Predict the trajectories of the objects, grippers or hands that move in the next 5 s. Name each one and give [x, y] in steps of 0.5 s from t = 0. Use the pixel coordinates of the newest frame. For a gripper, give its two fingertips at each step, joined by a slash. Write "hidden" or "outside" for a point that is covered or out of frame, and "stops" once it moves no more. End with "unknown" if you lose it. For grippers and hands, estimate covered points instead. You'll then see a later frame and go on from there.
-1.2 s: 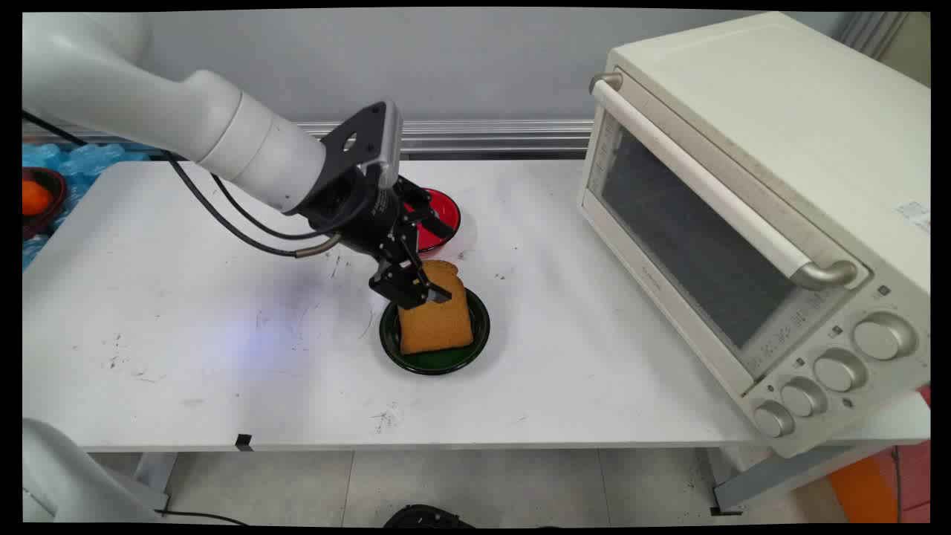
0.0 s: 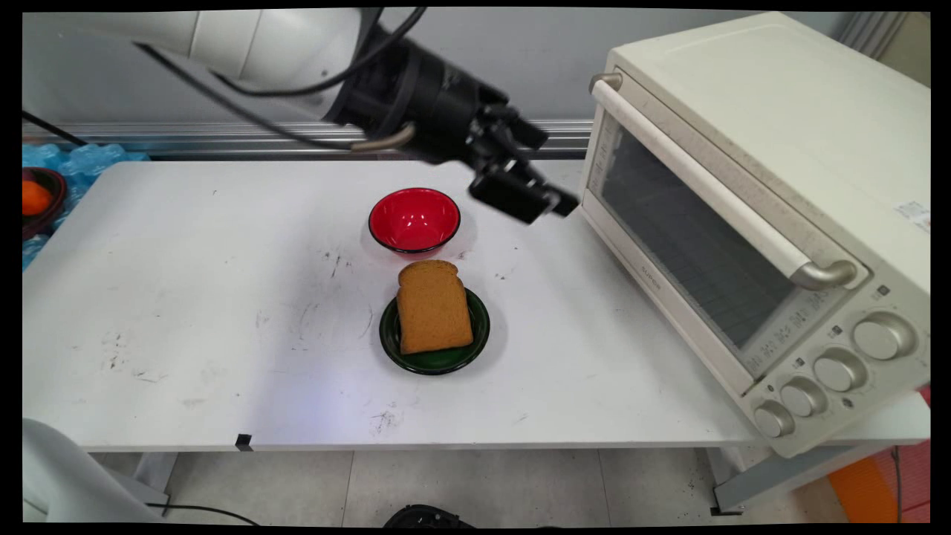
toaster oven door with handle: [695, 233] [695, 233] [695, 233] [695, 233] [695, 233] [695, 233] [695, 233] [695, 234] [690, 237] [676, 245] [659, 257]
black robot gripper: [574, 207]/[544, 140] [648, 151]/[606, 88] [689, 121]/[644, 72] [707, 115]/[660, 81] [718, 117]/[667, 98] [714, 133]/[664, 121] [710, 143]/[671, 133] [705, 151]/[676, 144] [690, 159]/[668, 154] [657, 172]/[636, 169] [620, 191]/[601, 187]

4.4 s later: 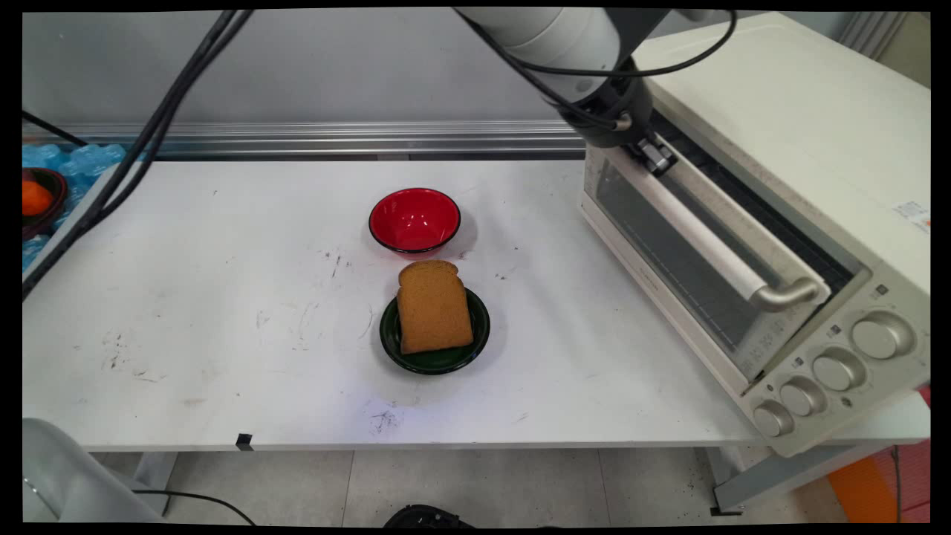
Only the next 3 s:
toaster oven door with handle: [679, 242] [663, 254] [646, 267] [630, 279] [616, 288] [605, 295] [600, 299]
black robot gripper: [664, 168]/[643, 165] [628, 187]/[608, 183] [591, 206]/[572, 201] [556, 224]/[539, 218] [534, 238]/[518, 232] [519, 250]/[505, 244] [513, 256]/[499, 250]

